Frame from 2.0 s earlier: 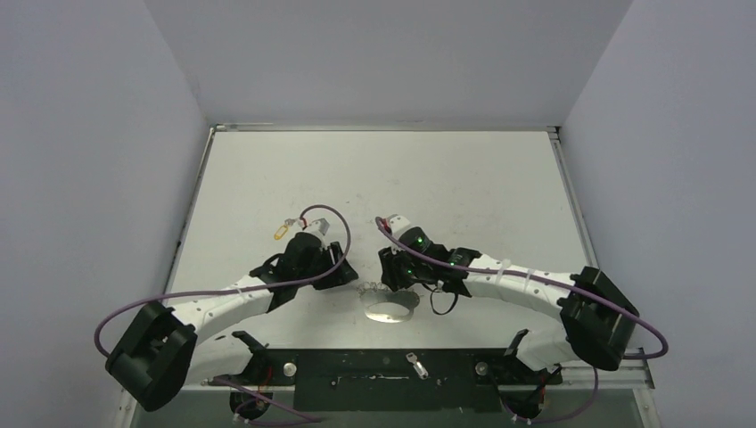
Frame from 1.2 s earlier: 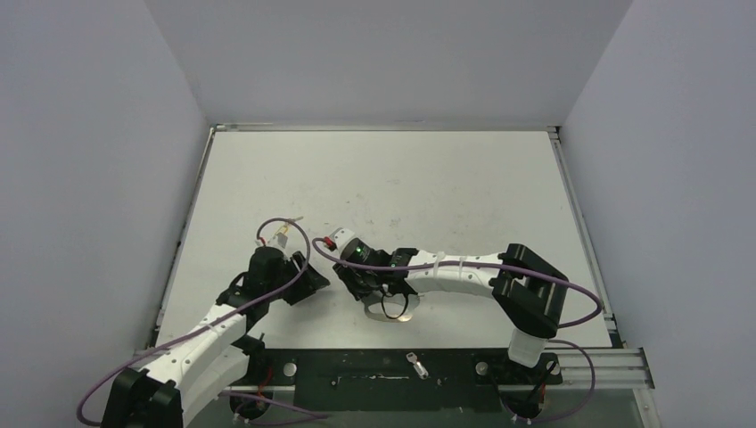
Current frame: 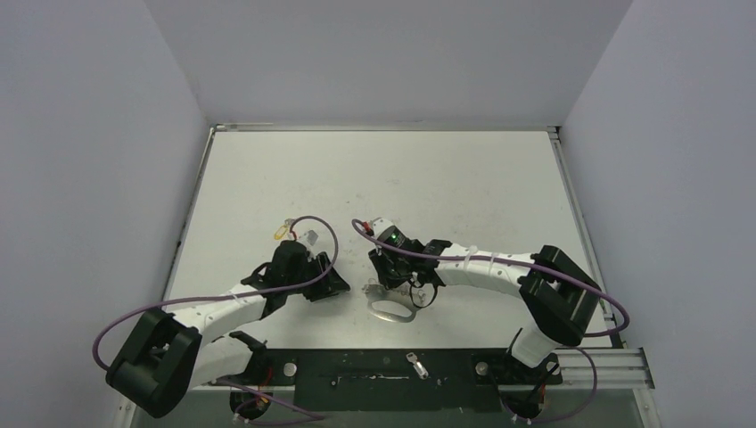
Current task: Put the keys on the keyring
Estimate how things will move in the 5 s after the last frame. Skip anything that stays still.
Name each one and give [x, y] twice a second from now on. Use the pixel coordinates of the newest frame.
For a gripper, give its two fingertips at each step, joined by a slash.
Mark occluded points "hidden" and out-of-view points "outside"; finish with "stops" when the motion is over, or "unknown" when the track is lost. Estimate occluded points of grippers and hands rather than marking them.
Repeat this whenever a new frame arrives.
large metal keyring: [392, 303] [393, 303] [395, 305] [395, 305] [395, 305] [395, 305] [397, 305] [397, 305] [397, 305] [388, 298] [367, 290]
robot's left gripper: [337, 291]/[348, 287] [349, 286]/[360, 286] [360, 284]/[366, 284] [356, 285]/[363, 286] [343, 280]/[352, 280] [340, 276]/[348, 272] [335, 278]/[343, 273] [335, 279]/[343, 274] [334, 280]/[342, 276] [333, 276]/[342, 273] [333, 255]/[340, 258]
robot's right gripper: [381, 281]/[386, 278] [372, 280]/[378, 276] [371, 280]/[376, 277] [371, 282]/[374, 279] [362, 280]/[368, 275] [363, 282]/[369, 276] [364, 283]/[368, 278] [363, 286]/[369, 279] [366, 285]/[370, 281] [368, 281]/[370, 279] [362, 269]/[363, 267]

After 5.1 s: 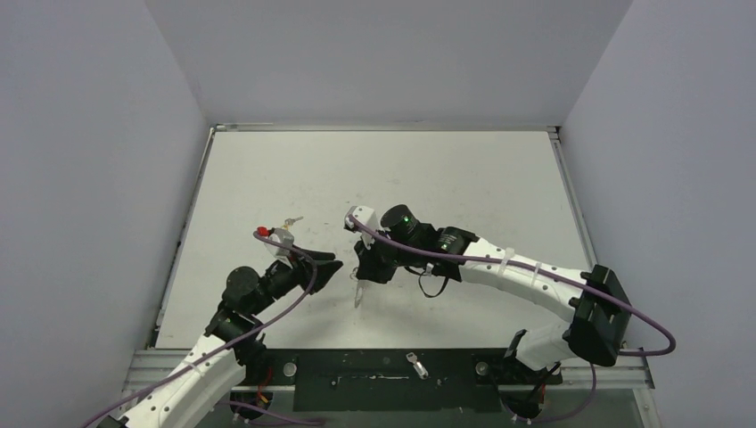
large metal keyring: [358, 287] [366, 298] [374, 295] [363, 301] [370, 299] [370, 289] stops
robot's left gripper: [334, 254]/[341, 260] [349, 268]/[354, 277] [362, 284]/[366, 291] [350, 274]/[357, 288] [343, 270]/[350, 281] [350, 271]/[356, 281] [351, 265]/[357, 274] [345, 267]/[352, 271] [354, 274]/[359, 275] [360, 276]/[365, 277] [363, 272]/[365, 273]

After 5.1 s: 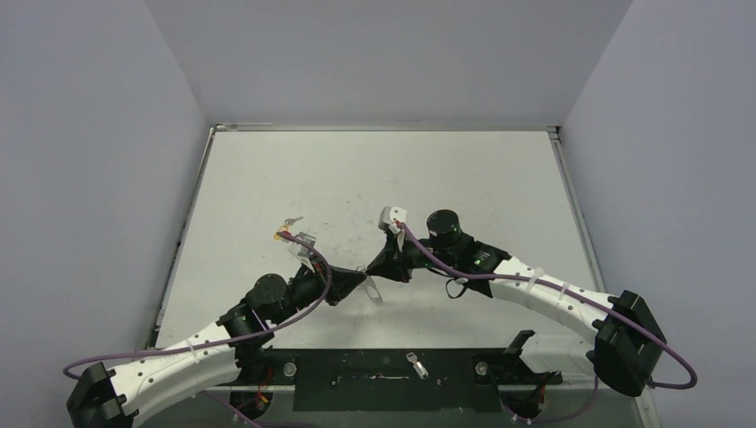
large metal keyring: [372, 288] [370, 299] [374, 300] [375, 308] [373, 314] [370, 314] stops
robot's left gripper: [363, 273]/[365, 274] [362, 277]/[364, 279] [369, 287]/[370, 289] [372, 293]/[373, 296] [372, 293]/[373, 296] [373, 292]/[374, 295] [364, 282]/[368, 296] [364, 288]/[367, 300] [366, 286]/[368, 296] stops
robot's right gripper: [367, 270]/[367, 268] [368, 264]/[372, 254] [380, 287]/[382, 265] [376, 300]/[373, 287] [374, 300]/[372, 294] [371, 298]/[371, 296] stops

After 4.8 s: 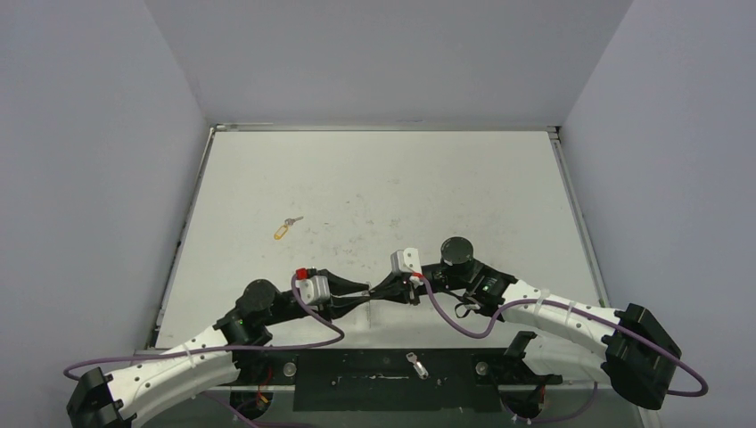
robot's left gripper: [369, 286]/[371, 295] [373, 290]/[374, 293] [369, 287]/[370, 290] [368, 288]/[368, 291] [368, 291]/[369, 294] [368, 292]/[369, 295] [352, 288]/[356, 302] [355, 287]/[359, 297] [360, 288]/[362, 291] stops
robot's right gripper: [369, 296]/[369, 293] [370, 297]/[370, 295] [372, 300]/[371, 276] [373, 292]/[374, 274] [371, 293]/[371, 287] [369, 293]/[369, 291] [365, 291]/[365, 288] [362, 288]/[362, 286] [363, 289]/[363, 287] [366, 297]/[365, 281] [369, 295]/[369, 280]

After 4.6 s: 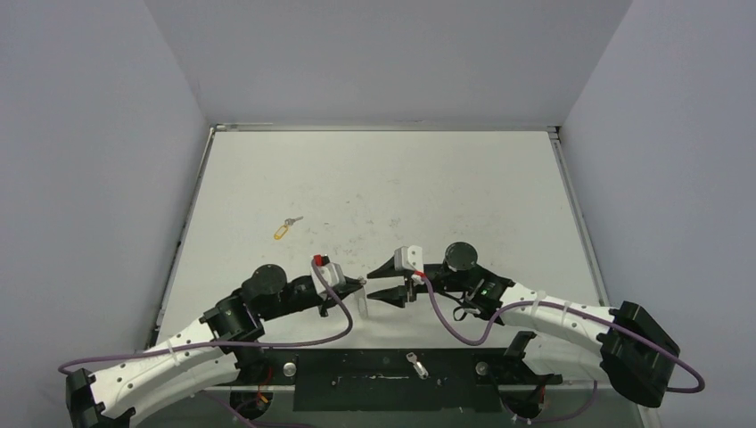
robot's left gripper: [361, 282]/[362, 285] [363, 289]/[364, 292] [363, 294]/[363, 297] [358, 289]/[362, 302] [361, 281]/[364, 288] [364, 282]/[366, 285] [362, 283]/[363, 286] [357, 284]/[358, 287] [348, 283]/[350, 285] stops
robot's right gripper: [367, 294]/[366, 277] [368, 297]/[367, 283] [364, 293]/[364, 290] [365, 290]/[365, 287] [363, 281]/[364, 278] [364, 281]/[364, 278] [368, 295]/[374, 261] [389, 311]/[404, 281] [413, 346]/[438, 329] [402, 370]/[424, 345] [404, 362]/[419, 348]

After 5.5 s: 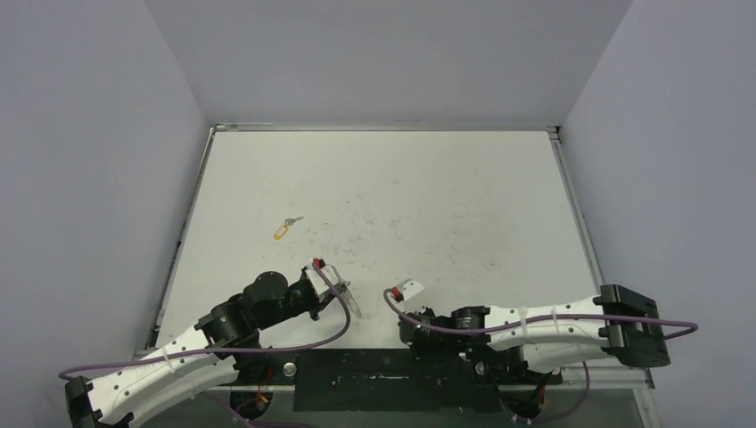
large metal keyring: [352, 300] [357, 298] [357, 297] [357, 297] [359, 299] [359, 300] [359, 300] [363, 299] [369, 297] [373, 300] [377, 300]
key with black tag: hidden [409, 300] [411, 301] [412, 301] [412, 302] [412, 304] [411, 306] [407, 293] [398, 275] [386, 285] [381, 283]
robot's left gripper: [344, 285]/[345, 287] [348, 285]/[349, 288] [349, 283]/[351, 286] [352, 283]/[353, 285] [351, 283]/[353, 286] [352, 283]/[353, 286] [352, 284]/[353, 287] [355, 283]/[356, 285] [363, 283]/[365, 286] [369, 284]/[370, 286] [370, 283]/[372, 286]
robot's right gripper: [410, 340]/[413, 338] [402, 297]/[405, 296] [399, 284]/[417, 279] [402, 291]/[415, 285] [398, 292]/[405, 289] [405, 297]/[411, 295] [409, 296]/[411, 296] [408, 287]/[410, 286] [398, 269]/[399, 268] [384, 279]/[385, 277] [378, 283]/[378, 281]

